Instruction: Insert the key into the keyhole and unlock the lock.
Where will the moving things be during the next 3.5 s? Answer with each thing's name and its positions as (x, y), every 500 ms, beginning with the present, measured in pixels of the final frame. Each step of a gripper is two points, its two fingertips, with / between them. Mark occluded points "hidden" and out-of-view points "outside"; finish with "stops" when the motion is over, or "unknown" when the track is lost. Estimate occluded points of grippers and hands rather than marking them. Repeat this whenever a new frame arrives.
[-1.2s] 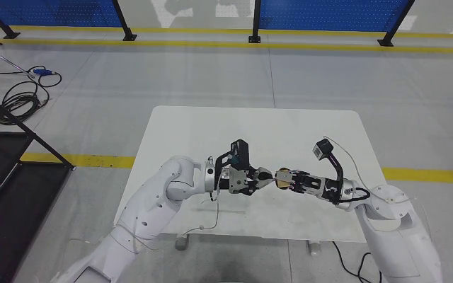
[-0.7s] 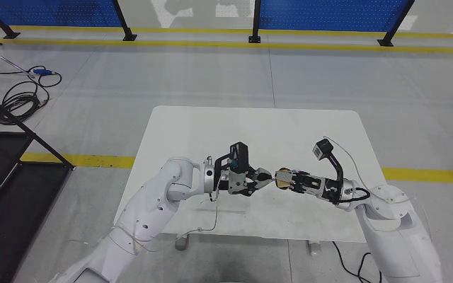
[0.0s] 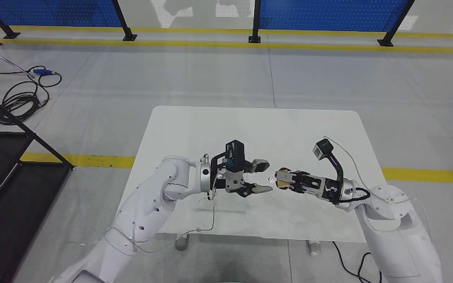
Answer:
brass padlock: (287, 180) (287, 180) (282, 181) (273, 176) (272, 175) (273, 179) stops
small silver key: (273, 180) (273, 180) (270, 182) (264, 177) (263, 172) hidden hidden (272, 171)
robot's left gripper: (269, 165)/(272, 192) (235, 146)/(244, 195) stops
robot's right gripper: (275, 176)/(275, 177) (275, 176)/(275, 177) (271, 179)/(271, 179) (266, 166)/(266, 166) (264, 173)/(264, 173) (269, 175)/(270, 175) (271, 166)/(293, 173) (288, 142)/(318, 149)

